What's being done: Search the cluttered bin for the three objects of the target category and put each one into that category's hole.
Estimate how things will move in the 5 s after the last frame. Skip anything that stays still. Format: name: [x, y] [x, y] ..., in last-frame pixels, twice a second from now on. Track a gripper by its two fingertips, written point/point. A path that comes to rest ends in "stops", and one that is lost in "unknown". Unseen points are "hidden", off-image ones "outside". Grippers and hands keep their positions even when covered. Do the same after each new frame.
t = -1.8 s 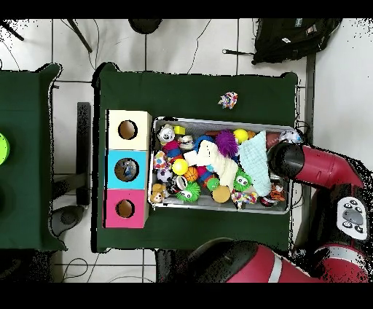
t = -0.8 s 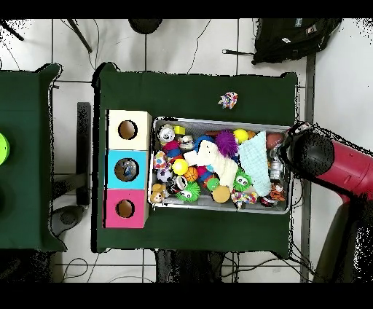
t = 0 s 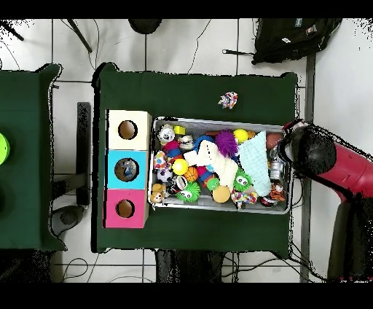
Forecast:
gripper: [300, 132]/[300, 132] [288, 130]/[291, 133] [283, 123]/[289, 133] [276, 122]/[282, 132] [270, 125]/[276, 135] [262, 136]/[268, 146] [266, 142]/[273, 151] [277, 144]/[283, 153] [283, 141]/[290, 150] [280, 143]/[286, 152] [276, 149]/[283, 158]

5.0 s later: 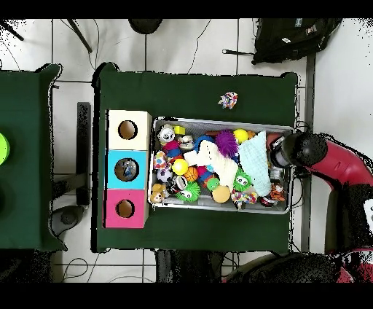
gripper: [277, 148]/[283, 157] [278, 152]/[285, 161] [276, 156]/[283, 165] [278, 155]/[284, 163] [282, 157]/[283, 159] [280, 151]/[280, 151] [279, 152]/[279, 152] [280, 147]/[280, 147] [283, 147]/[283, 147] [292, 146]/[292, 146] [293, 140]/[300, 147]

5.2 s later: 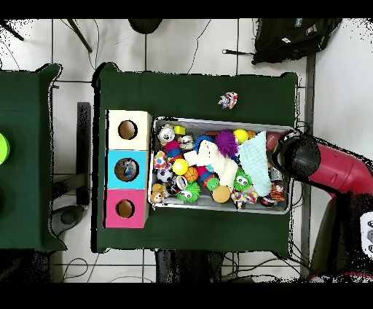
gripper: [294, 139]/[302, 149] [297, 142]/[305, 151] [295, 141]/[301, 151] [288, 140]/[294, 150] [279, 140]/[285, 150] [273, 144]/[279, 153] [263, 150]/[268, 159] [268, 144]/[274, 153] [282, 134]/[287, 143] [289, 126]/[295, 136] [292, 126]/[297, 136]

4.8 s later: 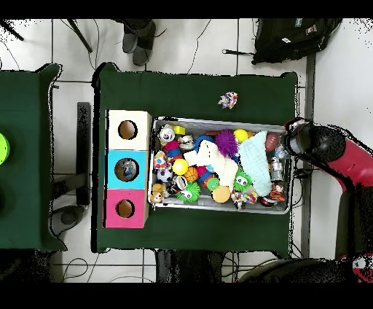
gripper: [292, 126]/[297, 136] [291, 127]/[296, 137] [291, 127]/[296, 137] [285, 132]/[290, 141] [276, 139]/[282, 149] [266, 146]/[271, 156] [264, 146]/[270, 155] [269, 143]/[275, 152] [277, 138]/[282, 148] [282, 143]/[282, 143] [284, 142]/[284, 142]

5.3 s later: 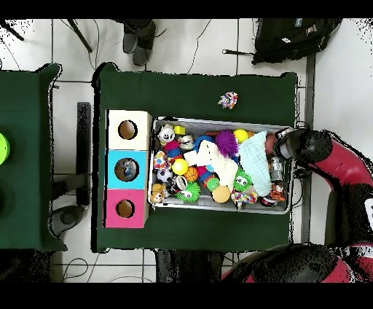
gripper: [284, 142]/[284, 142] [282, 142]/[282, 142] [282, 144]/[282, 144] [283, 146]/[283, 146] [285, 149]/[285, 149] [285, 150]/[285, 150] [284, 149]/[284, 149] [284, 150]/[284, 150] [284, 151]/[284, 151] [284, 160]/[284, 160] [280, 178]/[288, 186]

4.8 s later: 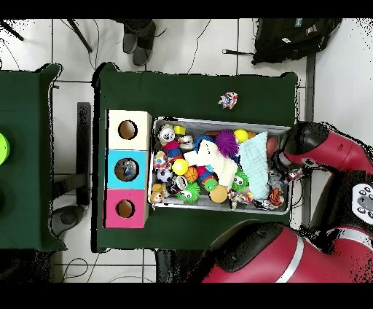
gripper: [278, 171]/[285, 180] [284, 184]/[291, 193] stops

